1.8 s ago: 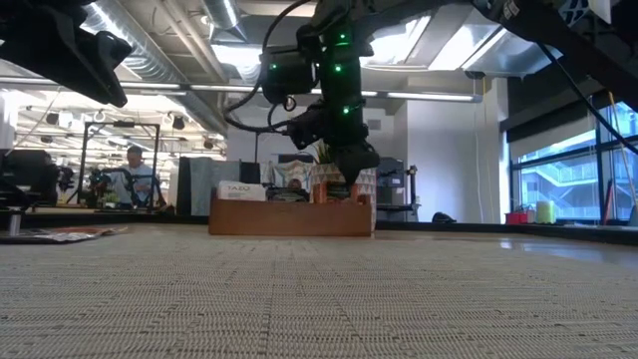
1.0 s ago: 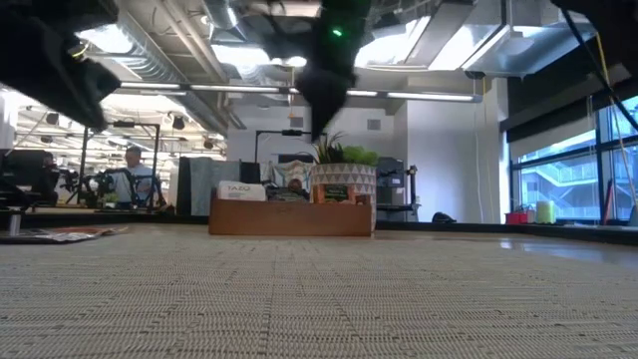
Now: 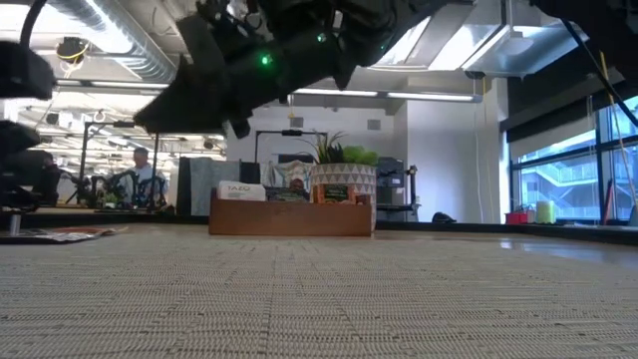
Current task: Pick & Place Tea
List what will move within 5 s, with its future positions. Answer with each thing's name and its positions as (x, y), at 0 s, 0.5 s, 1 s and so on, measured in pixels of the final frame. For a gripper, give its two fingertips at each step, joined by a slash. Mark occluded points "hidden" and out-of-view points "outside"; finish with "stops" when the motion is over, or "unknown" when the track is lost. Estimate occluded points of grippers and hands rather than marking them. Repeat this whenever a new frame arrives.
dark purple tea packet: (55, 236) (50, 236) (48, 236) (46, 234) (44, 230) (46, 229) (47, 229) (48, 229) (47, 227) stops
robot's left gripper: outside outside (8, 228)/outside (7, 246)/outside outside stops
robot's right gripper: (138, 118)/(149, 126) (144, 153)/(156, 162) (139, 147)/(150, 158) (135, 145)/(146, 156) (130, 141)/(148, 171) (119, 114)/(140, 150) (85, 167)/(113, 195) (81, 186)/(110, 212) (63, 197)/(96, 224) (57, 199)/(75, 213) (70, 208)/(71, 209)

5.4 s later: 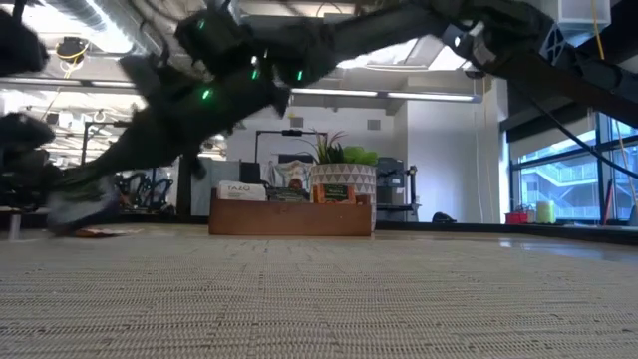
dark purple tea packet: (82, 204) (180, 146) (261, 89) (283, 96) (261, 125) (286, 155) (286, 170) (286, 181) (285, 197) (286, 205) (280, 205)
robot's left gripper: outside (42, 81)/(6, 63) (45, 75)/(8, 58) (45, 76)/(8, 59) (56, 70)/(22, 53) (69, 64)/(40, 47) (70, 60)/(41, 42) (71, 60)/(43, 41) (68, 60)/(40, 40) stops
robot's right gripper: (93, 167)/(93, 167) (179, 116)/(179, 116) (257, 70)/(257, 70) (273, 80)/(273, 80) (280, 80)/(280, 80) (293, 141)/(293, 141) (296, 156)/(296, 156) (295, 174)/(295, 174) (296, 186)/(296, 186) (299, 202)/(300, 202) (284, 189)/(289, 192)

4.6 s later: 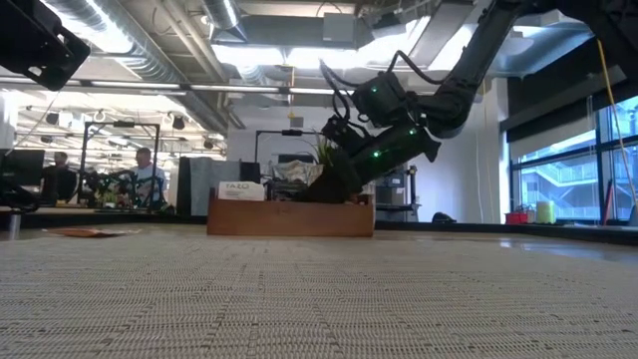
orange tea packet: (90, 232) (90, 232) (90, 232) (90, 232) (90, 232) (95, 230) (99, 227) (102, 226) stops
wooden tea box: (290, 217) (276, 217) stops
robot's left gripper: (66, 58)/(37, 38) (65, 58)/(36, 39) (48, 100)/(21, 84) (66, 190)/(57, 189) (79, 222)/(76, 226) (70, 231)/(67, 235) (73, 235)/(69, 240) (69, 236)/(64, 241) (72, 239)/(67, 245) stops
robot's right gripper: (297, 200)/(298, 201) (282, 186)/(288, 188) (245, 118)/(250, 126) (218, 81)/(223, 90) (218, 81)/(223, 90) (215, 88)/(221, 100) (163, 123)/(171, 132) (121, 175)/(132, 182) (132, 198)/(145, 206) (130, 207)/(145, 214) (127, 200)/(142, 206)

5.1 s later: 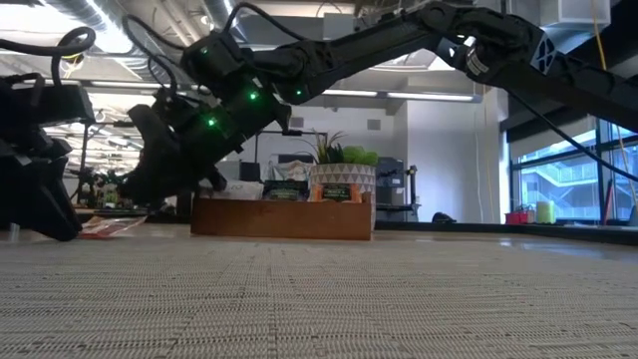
orange tea packet: (105, 227) (104, 227) (101, 226) (87, 225) (76, 224) (76, 223) (76, 223) (76, 223) (76, 224) (80, 226) (97, 213)
robot's left gripper: (74, 238)/(67, 245) (74, 238)/(67, 244) (72, 239)/(65, 245) (37, 246)/(23, 252) (28, 247)/(10, 254) (28, 247)/(10, 254) stops
robot's right gripper: (123, 192)/(137, 198) (108, 163)/(120, 170) (116, 181)/(126, 187) (114, 190)/(126, 197) (69, 183)/(85, 190) (58, 149)/(69, 154) (189, 215)/(193, 209) (206, 207)/(214, 203) (121, 174)/(134, 179) (115, 203)/(131, 214) (96, 209)/(113, 224)

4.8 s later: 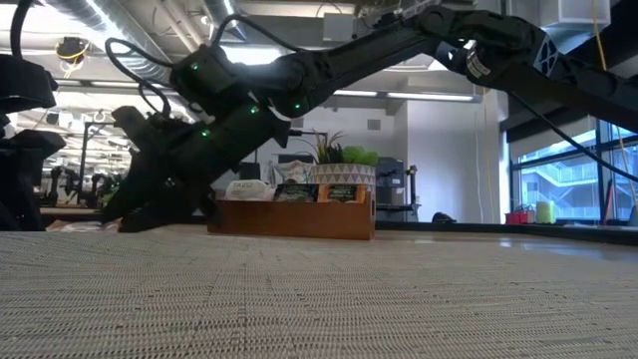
orange tea packet: (82, 227) (120, 191) (158, 155) (196, 119) (291, 125) (324, 154) (342, 188) (342, 207) stops
robot's left gripper: (31, 245)/(10, 254) (34, 244)/(13, 252) (31, 241)/(10, 248) (32, 175)/(9, 169) (37, 260)/(23, 264) (96, 231)/(91, 236) (118, 189)/(114, 190) (115, 190)/(110, 191) (115, 190)/(110, 191) (131, 189)/(129, 191) (132, 192)/(130, 194)
robot's right gripper: (104, 215)/(121, 228) (97, 210)/(110, 221) (107, 208)/(107, 208) (198, 98)/(198, 98) (290, 100)/(290, 100) (347, 130)/(347, 131) (354, 169)/(354, 169) (349, 194)/(349, 194) (349, 177)/(352, 175) (344, 175)/(345, 178) (360, 205)/(366, 201)

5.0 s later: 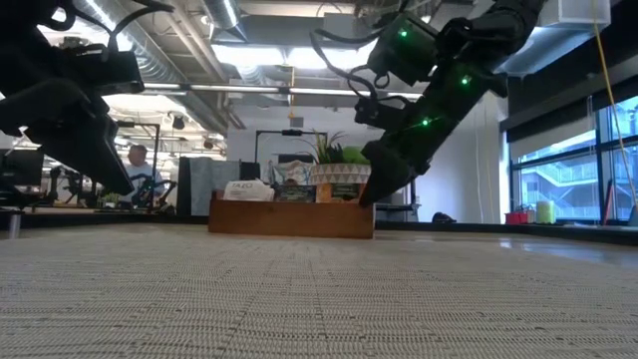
robot's left gripper: (132, 192)/(130, 194) (132, 192)/(130, 193) (194, 47)/(182, 33) (170, 32)/(157, 19) (172, 68)/(164, 57) (177, 82)/(171, 74) (176, 113)/(171, 106) stops
robot's right gripper: (360, 205)/(366, 201) (364, 201)/(370, 197) (373, 125)/(374, 130) (473, 86)/(466, 98) (501, 98)/(492, 109) (509, 64)/(500, 74) (506, 84)/(500, 90) stops

